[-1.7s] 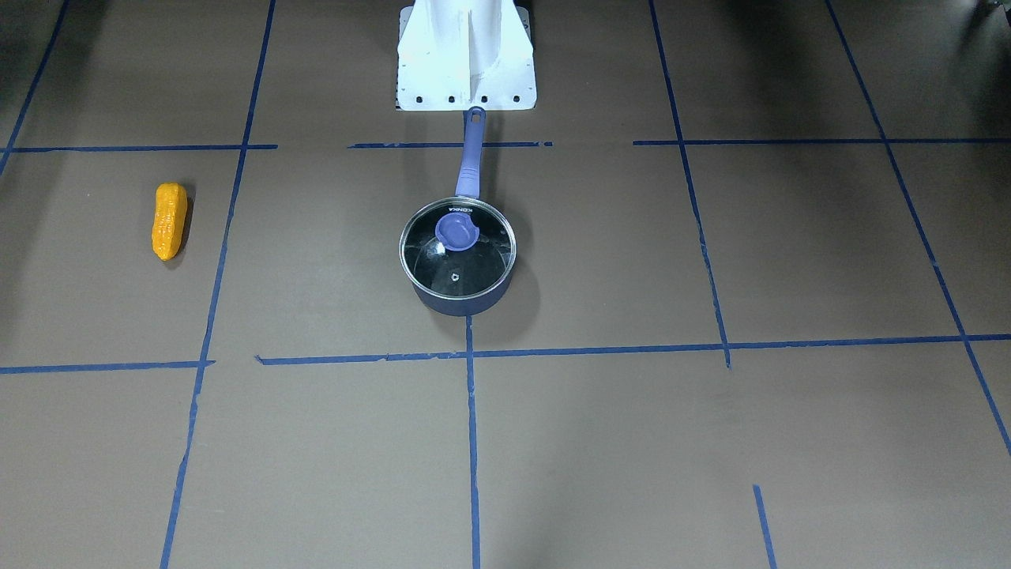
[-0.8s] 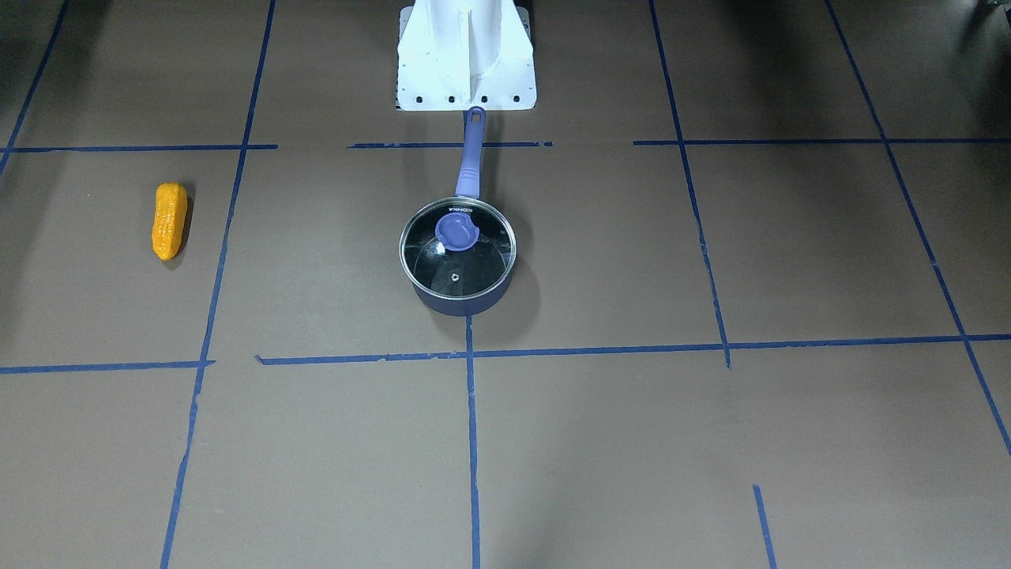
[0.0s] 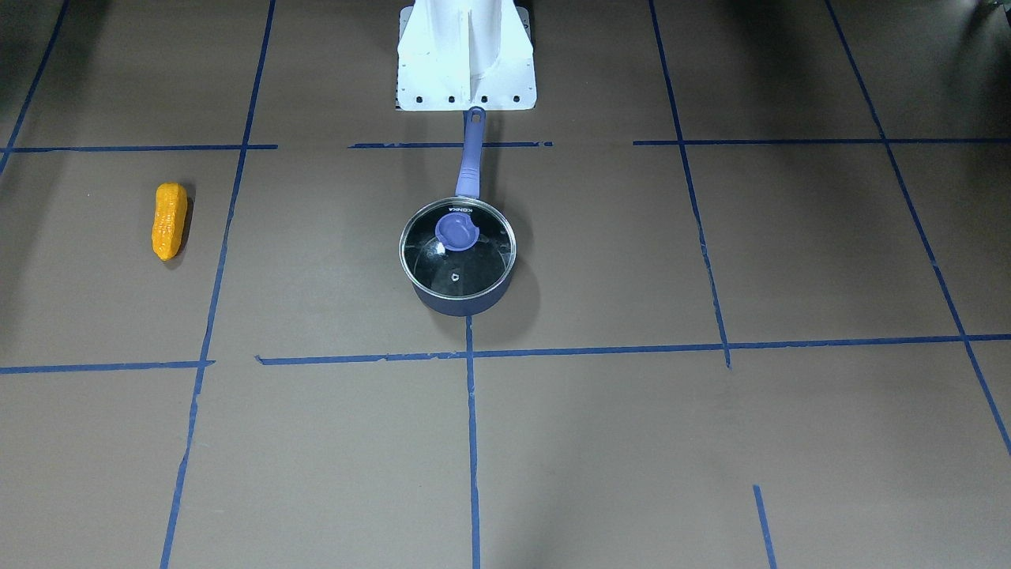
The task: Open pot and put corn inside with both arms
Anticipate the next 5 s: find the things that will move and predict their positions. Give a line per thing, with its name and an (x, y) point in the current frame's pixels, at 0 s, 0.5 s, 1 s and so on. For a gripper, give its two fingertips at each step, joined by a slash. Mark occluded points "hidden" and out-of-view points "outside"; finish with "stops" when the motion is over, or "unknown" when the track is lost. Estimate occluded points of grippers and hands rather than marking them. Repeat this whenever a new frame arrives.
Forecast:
glass lid with blue knob: (458, 247) (458, 247) (458, 247) (458, 247) (458, 247) (458, 247) (458, 247) (458, 247) (459, 247) (462, 248) (481, 250)
robot's left gripper: outside/(991, 178) (816, 159)/(755, 156) (641, 152)/(577, 155) (517, 186)/(454, 190) (470, 201)/(407, 205) (477, 209)/(416, 213) (482, 221)/(422, 225) (482, 227)/(423, 230) (481, 230)/(429, 233) (478, 234)/(438, 238) (479, 231)/(437, 234)

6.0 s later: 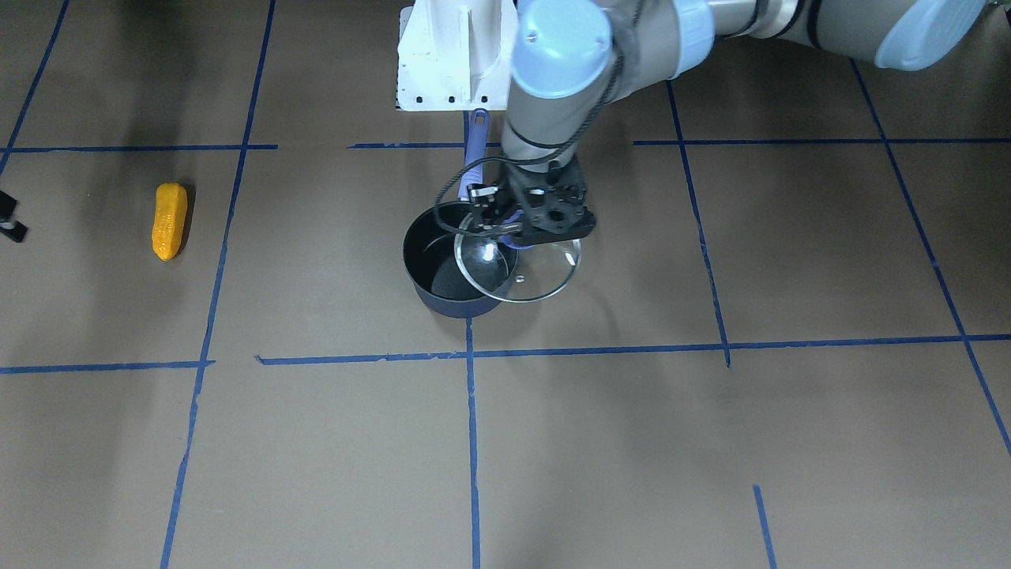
glass lid with blue knob: (517, 253) (551, 244) (586, 236) (596, 234) (598, 234) (600, 234) (602, 236) stops
robot's left gripper: (543, 229)/(500, 235) (599, 217)/(557, 223) (616, 214)/(576, 221) (610, 209)/(572, 215) (611, 212)/(575, 217) (617, 219)/(581, 224) (620, 221)/(585, 226) (622, 223)/(587, 228) (623, 225)/(588, 230) (626, 225)/(590, 231) (638, 222)/(587, 230)
robot's right gripper: (34, 236)/outside (129, 240)/(69, 240) (174, 230)/(116, 230) (187, 226)/(130, 225) stops

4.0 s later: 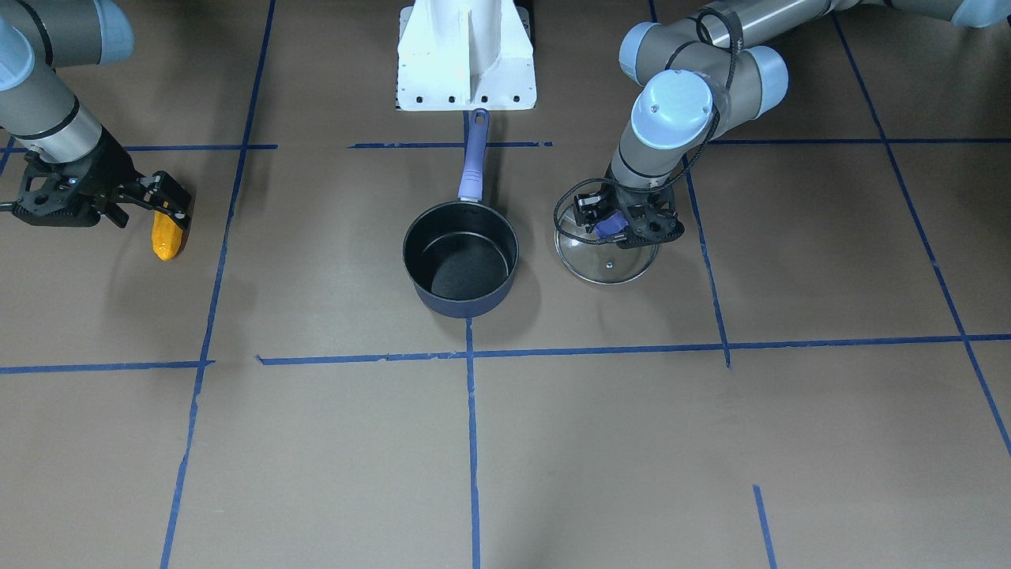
yellow corn cob: (169, 220) (169, 220) (169, 220) (169, 220) (169, 220) (169, 220) (167, 221) (167, 219) (182, 214) (273, 204) (385, 190)
robot's left gripper: (623, 225)/(588, 230) (627, 225)/(590, 231) (638, 222)/(587, 230) (653, 210)/(600, 220) (676, 193)/(619, 203) (742, 181)/(679, 188) (842, 180)/(775, 182) (994, 194)/(922, 190) outside outside outside
robot's right gripper: (184, 224)/(127, 222) (183, 224)/(126, 222) (182, 224)/(125, 222) (183, 218)/(126, 215) (193, 212)/(138, 210) (193, 217)/(140, 215) (183, 220)/(157, 219) (184, 212)/(162, 212) (223, 211)/(198, 210) (331, 184)/(305, 184) (419, 185)/(394, 186)

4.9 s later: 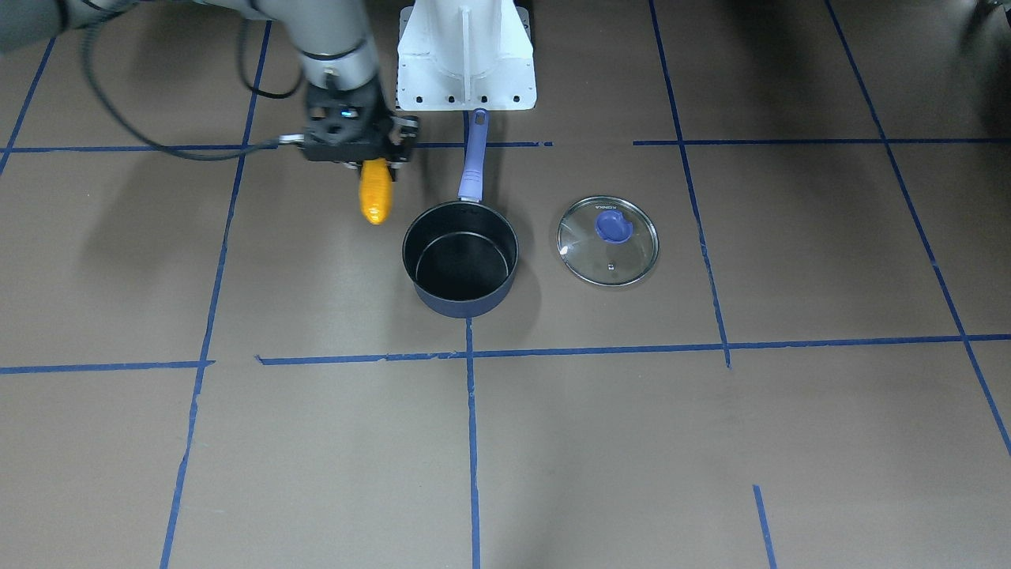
yellow corn cob: (376, 182) (409, 209) (442, 236) (463, 255) (472, 264) stops
robot's right gripper: (393, 177)/(368, 177) (466, 222)/(442, 222) (470, 238)/(446, 238) (477, 237)/(437, 236) (487, 232)/(428, 231) (400, 235)/(335, 238) (187, 266)/(111, 279) outside outside outside outside

